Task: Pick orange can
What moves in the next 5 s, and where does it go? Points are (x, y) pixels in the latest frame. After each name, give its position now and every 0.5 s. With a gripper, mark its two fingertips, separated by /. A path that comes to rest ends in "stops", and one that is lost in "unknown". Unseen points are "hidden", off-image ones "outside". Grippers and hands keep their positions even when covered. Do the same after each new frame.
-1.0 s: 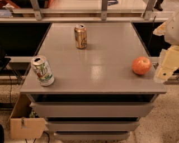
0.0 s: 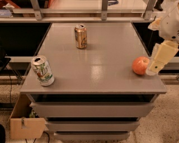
robot gripper: (149, 73)/(149, 27) (134, 62)/(136, 21) (119, 52)/(126, 17) (114, 52)/(121, 18) (109, 51)/(117, 19) (102, 50)/(111, 20) (94, 48)/(104, 21) (88, 49)/(98, 25) (82, 50)/(93, 28) (79, 50)/(90, 30) (77, 49)/(88, 30)

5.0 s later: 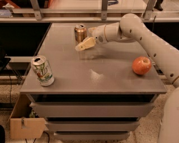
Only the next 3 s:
orange can: (81, 37) (81, 37) (78, 37) (79, 36) (81, 34) (83, 30) (86, 26)
robot gripper: (77, 49)/(88, 30) (73, 46)/(84, 30) (71, 42)/(79, 31) (73, 39)/(77, 33) (75, 37)/(79, 31) (77, 34)/(82, 27) (79, 30)/(84, 23)

